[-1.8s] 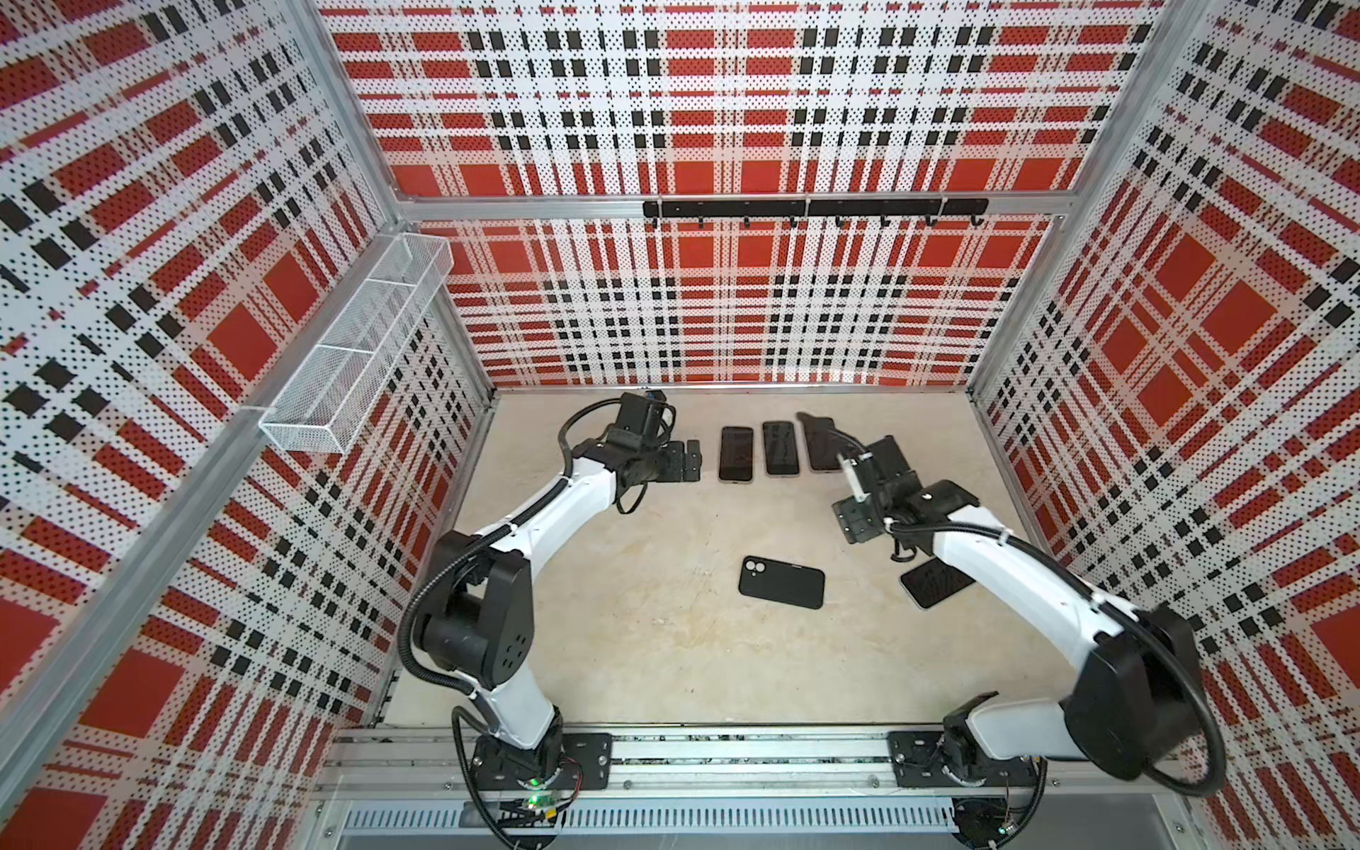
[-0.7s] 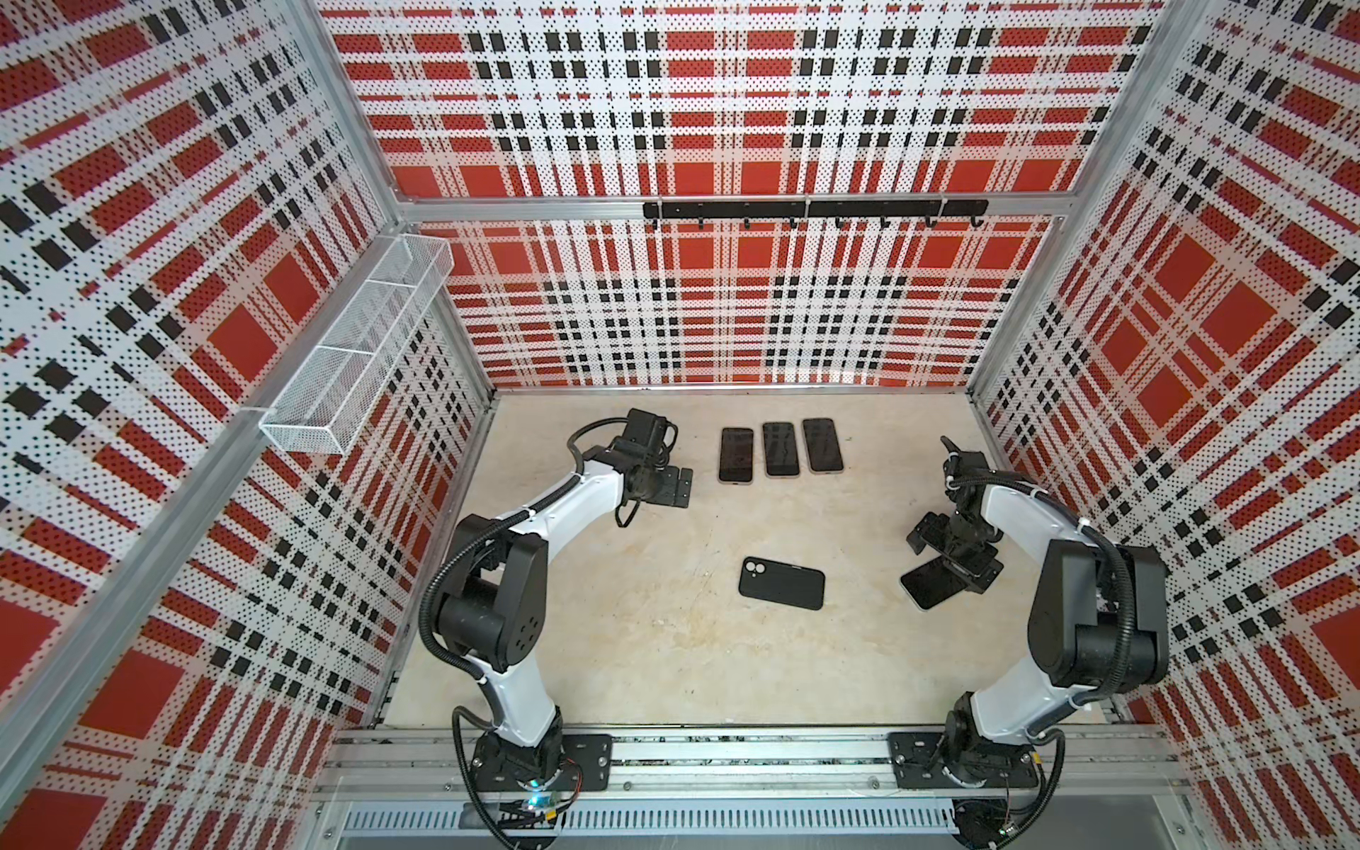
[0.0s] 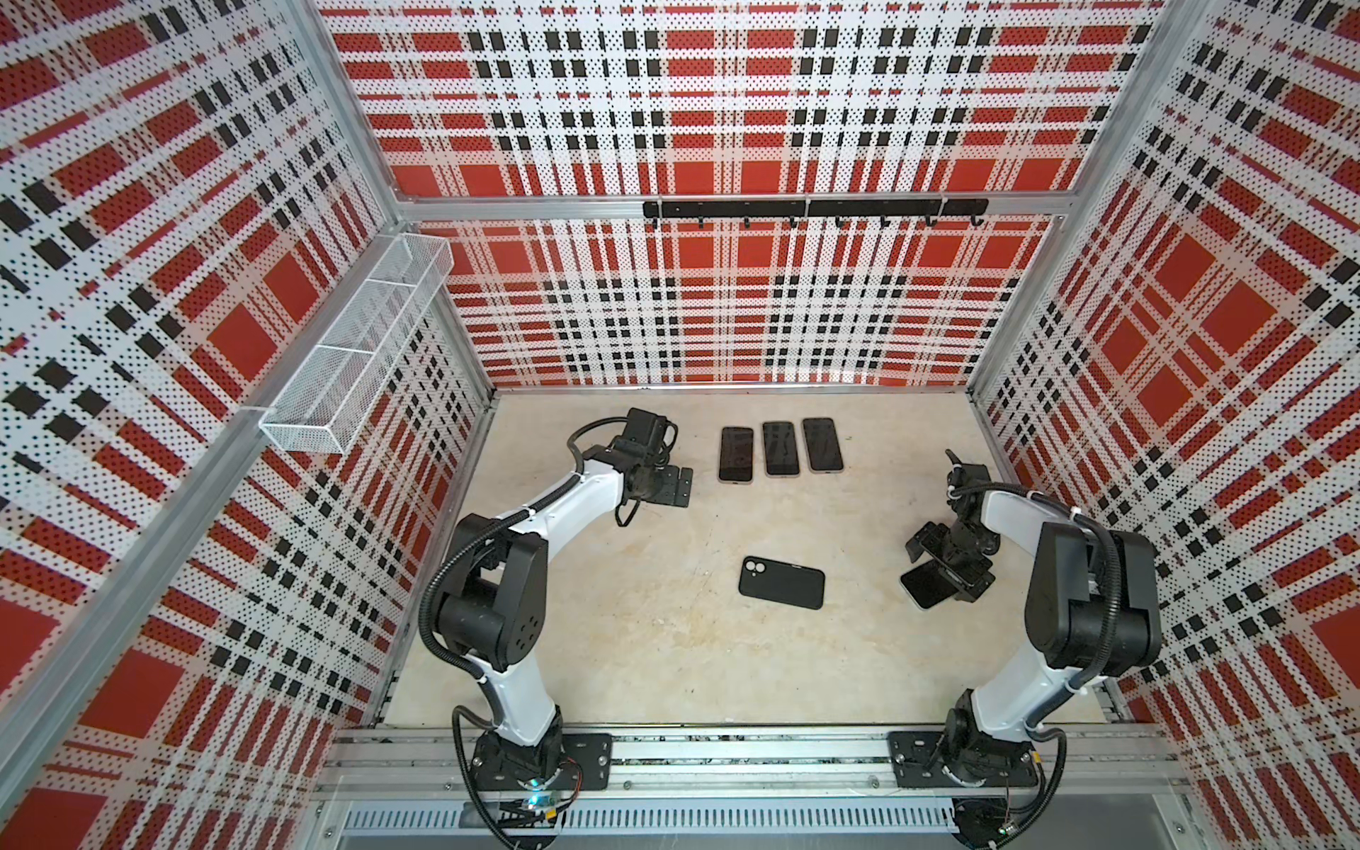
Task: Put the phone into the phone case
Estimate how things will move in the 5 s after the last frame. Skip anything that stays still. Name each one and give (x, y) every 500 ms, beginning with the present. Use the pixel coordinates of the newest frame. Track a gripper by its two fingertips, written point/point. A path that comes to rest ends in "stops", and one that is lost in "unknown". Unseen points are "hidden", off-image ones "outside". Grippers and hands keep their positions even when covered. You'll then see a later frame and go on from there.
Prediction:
black smartphone: (941, 578) (941, 580) (899, 544) (829, 531) (772, 521) (765, 521) (758, 521) (770, 509) (791, 499) (803, 502) (809, 500)
robot's left gripper: (639, 484)/(686, 490) (632, 490)/(678, 494) (650, 489)/(693, 483) (697, 501)/(721, 487) (726, 509)/(746, 497) (733, 515)/(743, 508) (739, 512)/(742, 510) (749, 501)/(751, 500) (768, 490)/(769, 488) (784, 499)/(784, 497) (784, 500)/(786, 496)
robot's right gripper: (917, 562)/(958, 599) (921, 569)/(956, 597) (877, 540)/(916, 550) (802, 540)/(831, 525) (759, 536)/(775, 509) (751, 547)/(763, 517) (749, 546)/(761, 512) (807, 501)/(850, 487) (825, 499)/(834, 512) stops

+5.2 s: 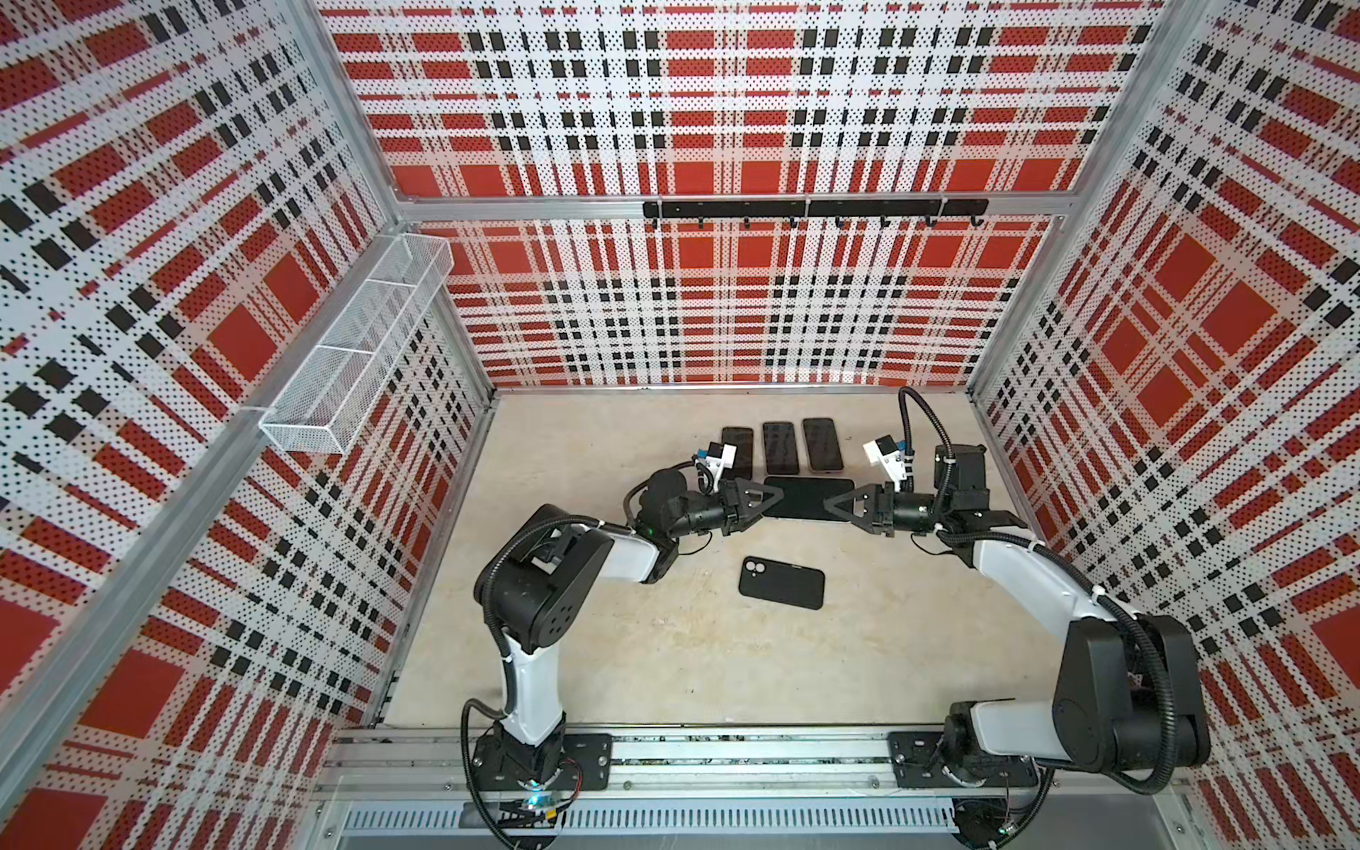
black smartphone: (810, 497) (852, 508) (848, 540) (831, 555) (816, 565) (803, 567) (782, 569) stops
robot's left gripper: (777, 499)/(780, 492) (741, 497)/(758, 492) (734, 566)/(749, 564) (735, 569)/(738, 569) (722, 569)/(733, 567) (719, 563)/(735, 559) (727, 563)/(742, 558) (725, 581)/(740, 575) (729, 583)/(743, 576) (731, 575)/(746, 572) (738, 572)/(751, 569)
robot's right gripper: (825, 506)/(826, 507) (866, 517)/(868, 518) (863, 546)/(865, 548) (844, 561)/(846, 563) (827, 571)/(829, 573) (818, 571)/(819, 573) (793, 574)/(795, 575) (791, 581)/(792, 582) (785, 579)/(786, 580) (784, 575)/(798, 582) (803, 571)/(822, 576)

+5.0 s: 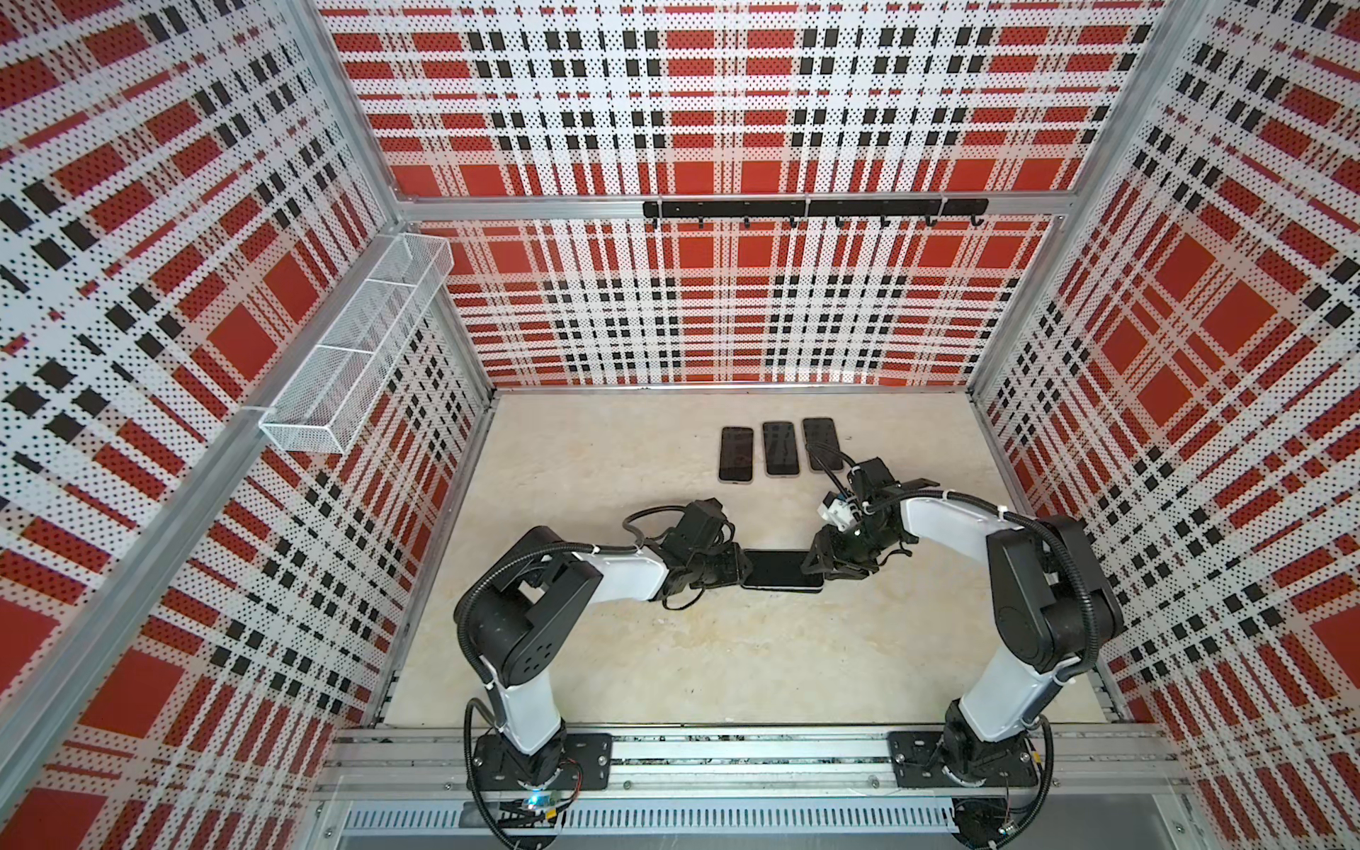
robot's right gripper: (803, 571)/(822, 576) (818, 589)/(828, 591) (821, 587)/(828, 588) (820, 583)/(824, 583) (819, 590)/(821, 591) (817, 585)/(822, 585) (821, 549)/(834, 550) (818, 560)/(824, 560) (818, 562)/(822, 562) stops

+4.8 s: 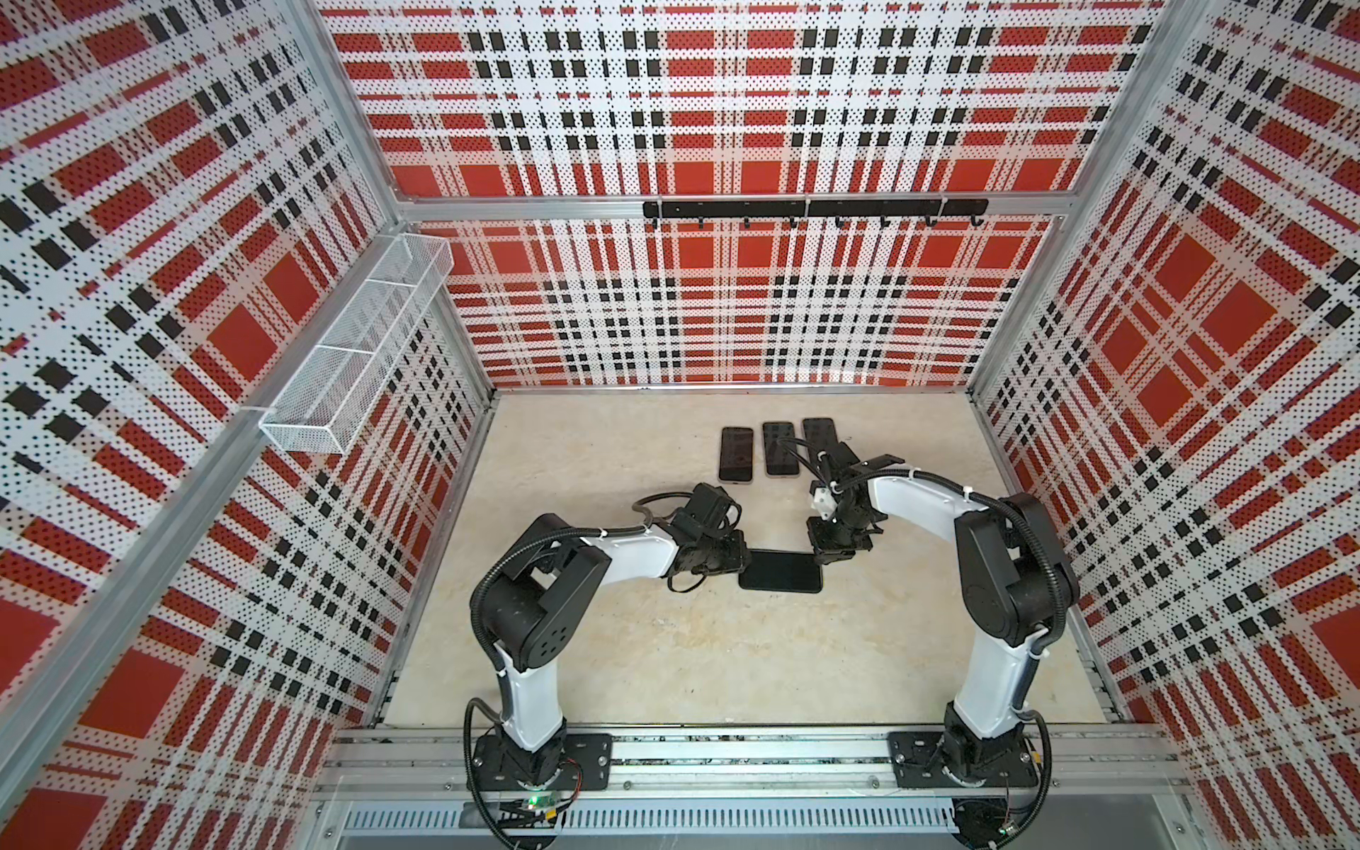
black smartphone: (780, 569) (780, 569) (780, 569) (780, 569) (780, 569) (780, 569) (744, 576) (744, 576) (744, 576) (745, 577) (729, 560)
black phone case: (780, 572) (780, 569) (780, 569) (780, 569) (780, 569) (780, 569) (744, 576) (744, 576) (744, 576) (745, 577) (729, 561)
robot's left gripper: (740, 562)/(751, 560) (740, 559)/(751, 558) (738, 558)/(749, 557) (740, 554)/(750, 553) (718, 528)/(744, 525) (697, 575)/(741, 567) (693, 574)/(739, 566) (718, 561)/(767, 565) (720, 572)/(769, 585) (723, 576)/(772, 591) (722, 576)/(759, 587)
robot's right gripper: (816, 568)/(820, 568) (816, 563)/(820, 563) (836, 545)/(840, 545) (820, 562)/(824, 562) (814, 532)/(818, 532) (809, 549)/(813, 548) (768, 593)/(772, 593) (794, 539)/(842, 539) (823, 548)/(872, 549) stops

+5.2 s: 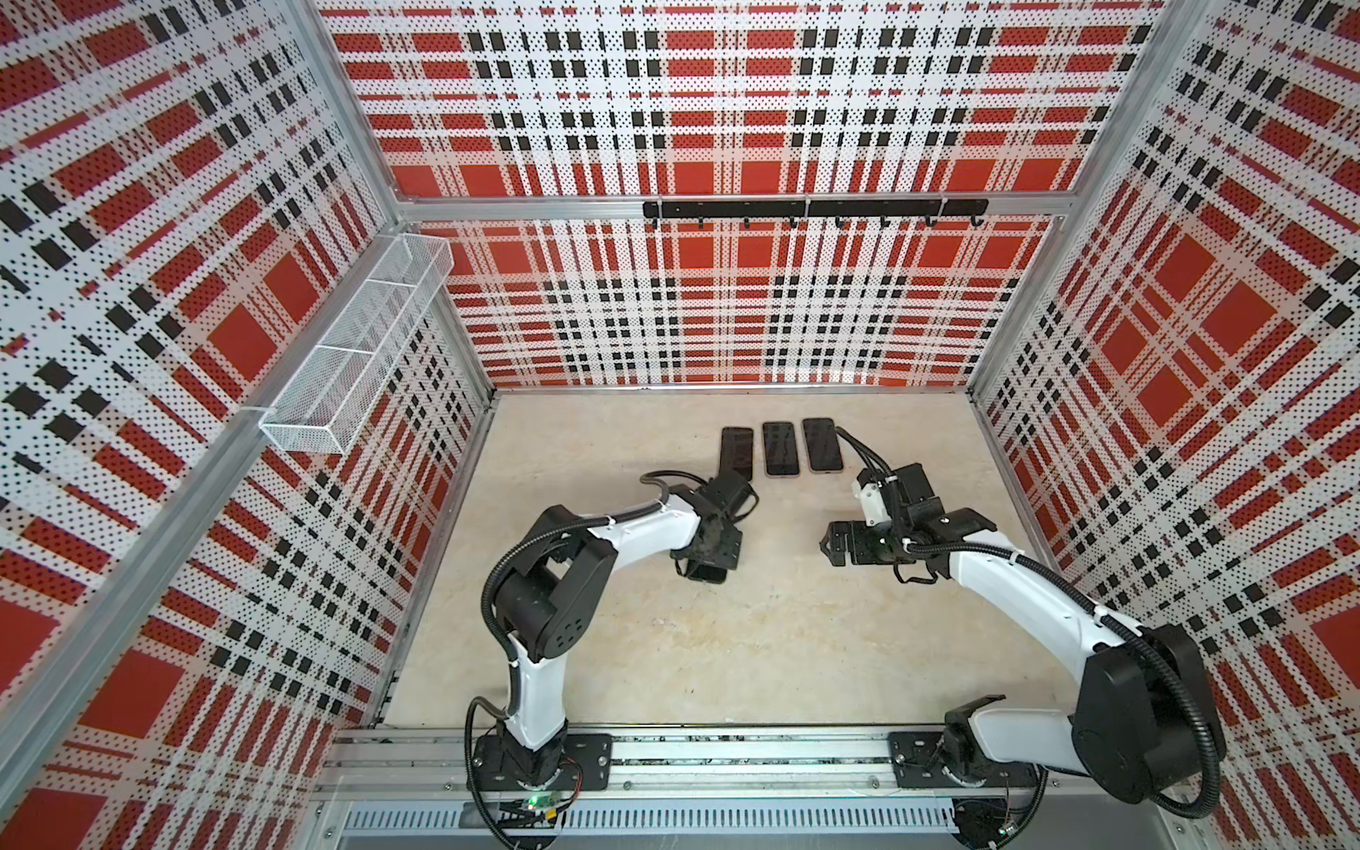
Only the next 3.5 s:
black smartphone: (714, 544) (680, 457) (695, 457) stops
black phone case: (714, 546) (680, 457) (695, 457) stops
robot's left gripper: (691, 549)/(727, 555) (664, 461)/(697, 462) (679, 462)/(713, 464) (607, 440)/(657, 437) (498, 514)/(552, 491) (508, 506)/(558, 488) stops
robot's right gripper: (823, 546)/(872, 545) (827, 557)/(876, 556) (832, 555)/(881, 554) (877, 513)/(935, 515) (899, 514)/(957, 521) (894, 497)/(951, 504) stops

